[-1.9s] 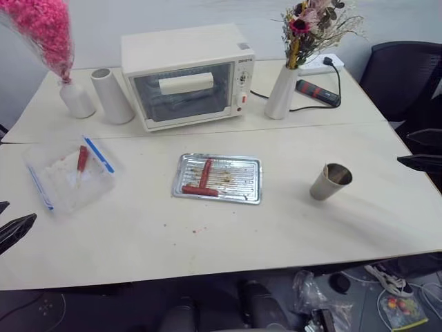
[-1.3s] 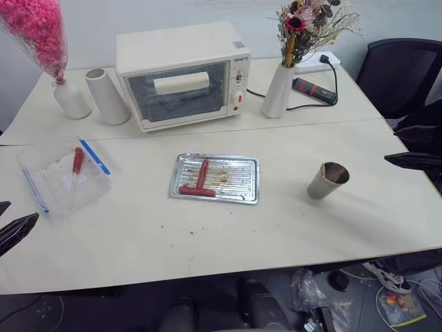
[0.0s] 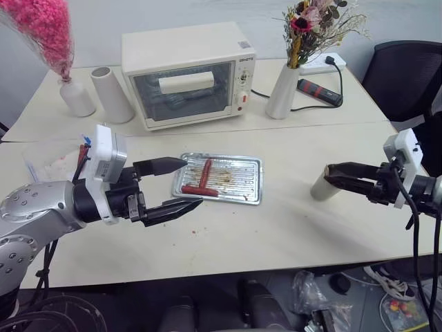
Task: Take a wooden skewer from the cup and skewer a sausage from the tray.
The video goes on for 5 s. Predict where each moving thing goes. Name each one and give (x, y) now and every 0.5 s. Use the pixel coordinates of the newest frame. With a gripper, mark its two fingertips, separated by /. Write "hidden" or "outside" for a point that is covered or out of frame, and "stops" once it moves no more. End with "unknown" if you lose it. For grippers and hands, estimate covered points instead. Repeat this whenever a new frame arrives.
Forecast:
wooden skewer: (326, 179) (326, 179) (326, 179) (327, 180) (328, 181) (330, 182) (331, 183) (331, 183) (337, 190) (340, 192) (341, 192)
metal cup: (331, 182) (331, 182) (332, 182) (333, 183) (334, 183) (336, 184) (336, 185) (336, 185) (343, 197) (345, 201) (345, 201)
wooden skewer: (328, 182) (328, 182) (328, 182) (329, 183) (330, 183) (332, 184) (332, 184) (332, 184) (335, 191) (338, 193) (339, 193)
left gripper: (188, 163)/(203, 200) (188, 156)/(205, 193) (188, 150)/(205, 186) (192, 151)/(209, 187) (194, 150)/(210, 186) (192, 148)/(209, 184) (196, 147)/(211, 183) (196, 146)/(211, 182) (195, 144)/(211, 180) (197, 143)/(211, 180) (200, 142)/(214, 178)
right gripper: (330, 166)/(324, 178) (326, 167)/(317, 180) (328, 167)/(320, 178) (334, 169)/(326, 181) (330, 169)/(320, 182) (333, 172)/(322, 183) (341, 173)/(330, 182) (336, 173)/(326, 181) (333, 175)/(328, 179) (335, 174)/(332, 178) (347, 174)/(339, 180)

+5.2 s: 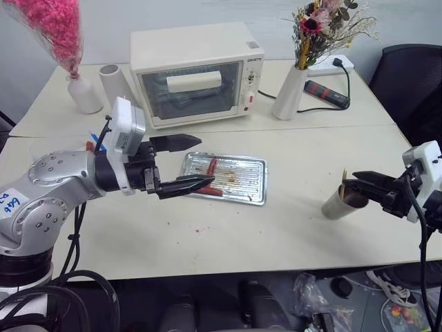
wooden skewer: (341, 192) (341, 192) (341, 192) (347, 187) (355, 179) (350, 152) (285, 91) (233, 111) (229, 112) (231, 113) (233, 115)
metal cup: (345, 201) (345, 201) (345, 201) (345, 205) (345, 210) (346, 214) stops
wooden skewer: (340, 193) (340, 193) (340, 193) (345, 197) (351, 203) (355, 207) (357, 209) stops
left gripper: (202, 141)/(215, 178) (204, 140)/(217, 178) (203, 140)/(215, 177) (204, 141)/(216, 177) (205, 141)/(217, 178) (207, 138)/(220, 174) (216, 132)/(236, 165) (207, 111)/(237, 133) (211, 116)/(237, 135) (218, 119)/(233, 131) (225, 120)/(230, 125)
right gripper: (352, 174)/(343, 181) (347, 175)/(343, 180) (347, 178)/(340, 183) (354, 167)/(349, 172) (362, 153)/(359, 157) (363, 120)/(361, 123) (316, 44)/(314, 48) (259, 80)/(258, 83) (254, 81)/(253, 84) (255, 83)/(254, 87) (257, 86)/(256, 89)

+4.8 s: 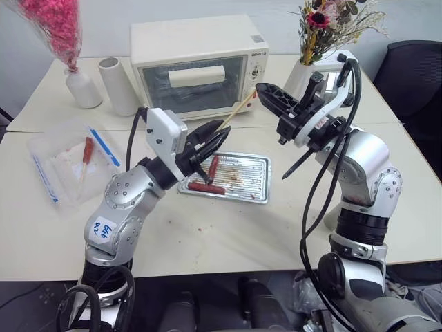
wooden skewer: (233, 113) (233, 116) (235, 115) (235, 113) (234, 111) (233, 109) (189, 139) (145, 168) (134, 170) (134, 167) (132, 163)
left gripper: (224, 121)/(231, 127) (227, 118)/(228, 121) (220, 113)/(226, 117) (223, 113)/(228, 117) (226, 114)/(230, 117) (227, 114)/(230, 118) (182, 143)/(184, 147) (136, 172)/(139, 176) (124, 176)/(127, 180) (125, 171)/(128, 175) (123, 166)/(126, 170)
right gripper: (257, 84)/(256, 88) (257, 88)/(256, 91) (260, 86)/(258, 89) (259, 84)/(258, 87) (259, 82)/(258, 86) (258, 80)/(257, 86) (244, 103)/(240, 118) (230, 126)/(224, 149) (214, 159)/(212, 176) (210, 176)/(209, 188) (210, 183)/(209, 192)

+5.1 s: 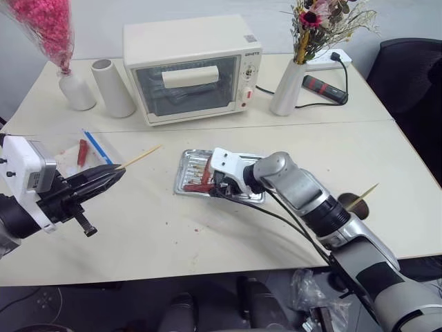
wooden skewer: (132, 162) (133, 162) (149, 181) (166, 185) (172, 185) (175, 185) (189, 178) (179, 178) (82, 153) (56, 158) (68, 173)
red sausage: (202, 189) (201, 187) (218, 176) (228, 176) (226, 176) (222, 176) (217, 173) (206, 170) (95, 135) (62, 141) (70, 160)
left gripper: (123, 165)/(126, 169) (125, 165)/(128, 169) (139, 183)/(141, 188) (152, 185)/(154, 190) (158, 186)/(160, 192) (160, 185)/(162, 190) (175, 177)/(176, 183) (165, 179)/(167, 184) (77, 157)/(81, 160) (35, 148)/(51, 148) (15, 138)/(52, 136)
right gripper: (211, 185)/(209, 193) (211, 184)/(210, 190) (231, 171)/(231, 178) (241, 169)/(241, 176) (240, 169)/(240, 176) (235, 170)/(235, 177) (231, 166)/(232, 174) (224, 149)/(230, 172) (230, 103)/(230, 141) (233, 92)/(232, 132) (236, 92)/(235, 131)

